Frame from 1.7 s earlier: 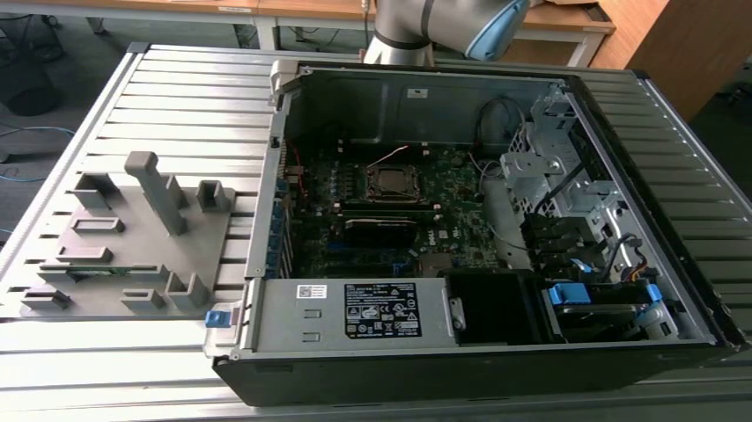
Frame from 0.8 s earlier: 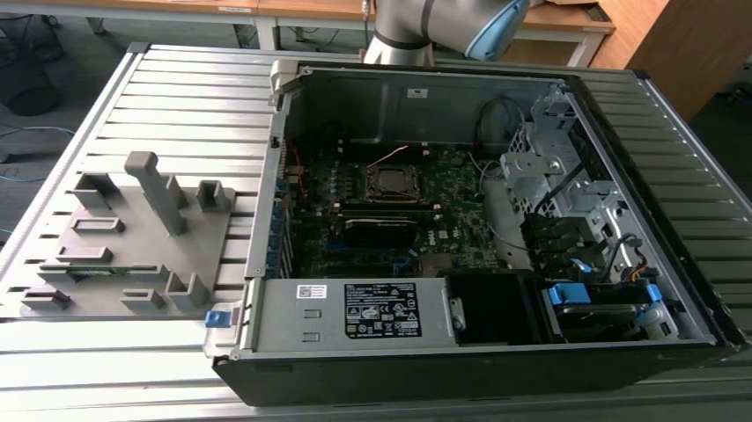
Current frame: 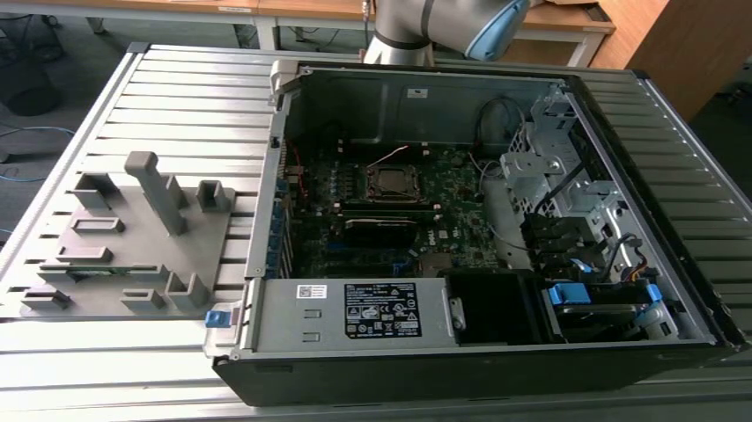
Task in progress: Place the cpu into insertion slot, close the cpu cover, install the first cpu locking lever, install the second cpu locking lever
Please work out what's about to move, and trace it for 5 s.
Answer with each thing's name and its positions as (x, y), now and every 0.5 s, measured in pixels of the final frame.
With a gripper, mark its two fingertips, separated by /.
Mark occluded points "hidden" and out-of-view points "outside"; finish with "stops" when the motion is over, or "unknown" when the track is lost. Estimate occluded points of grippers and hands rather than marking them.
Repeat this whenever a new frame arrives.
gripper: outside outside outside (428, 6)/(427, 6) (427, 14)/(426, 14) (426, 22)/(425, 22) (425, 24)/(425, 24) (425, 24)/(425, 24) (425, 31)/(424, 31) stops

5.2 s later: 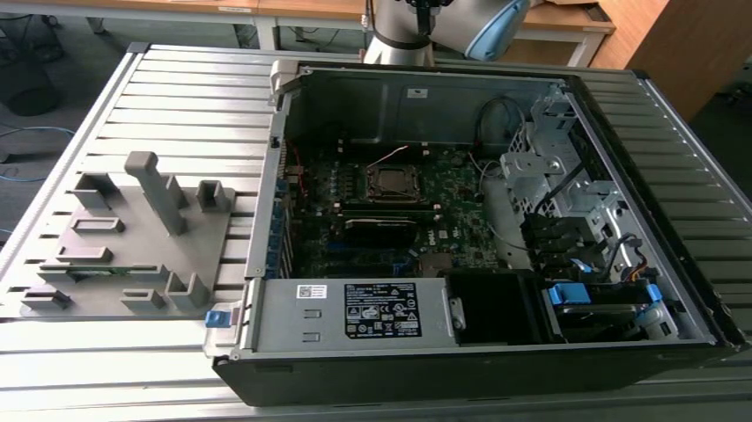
gripper: (425, 32)/(424, 32) (424, 32)/(424, 32) (423, 39)/(423, 39) (423, 40)/(423, 40) (423, 41)/(423, 41) (422, 46)/(422, 46) (422, 49)/(421, 49) (422, 50)/(421, 50) (422, 50)/(421, 50) (421, 52)/(421, 52) (421, 59)/(420, 59)

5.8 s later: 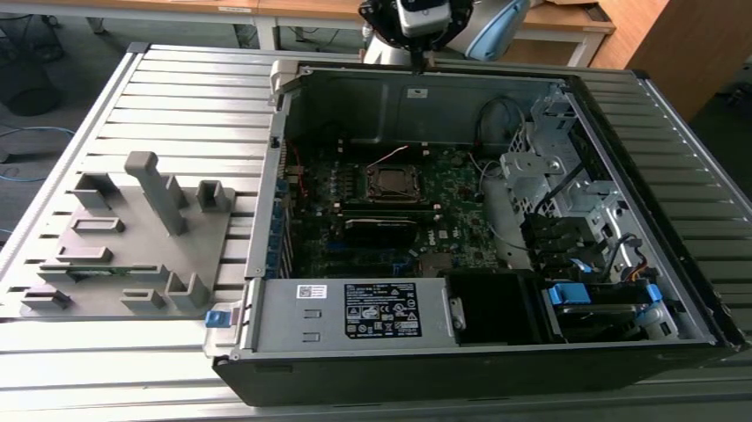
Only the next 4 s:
gripper: (419, 69)/(419, 69) (418, 76)/(418, 76) (418, 82)/(417, 82) (417, 88)/(416, 88) (416, 94)/(415, 94) (415, 100)/(415, 100) (414, 105)/(414, 105) stops

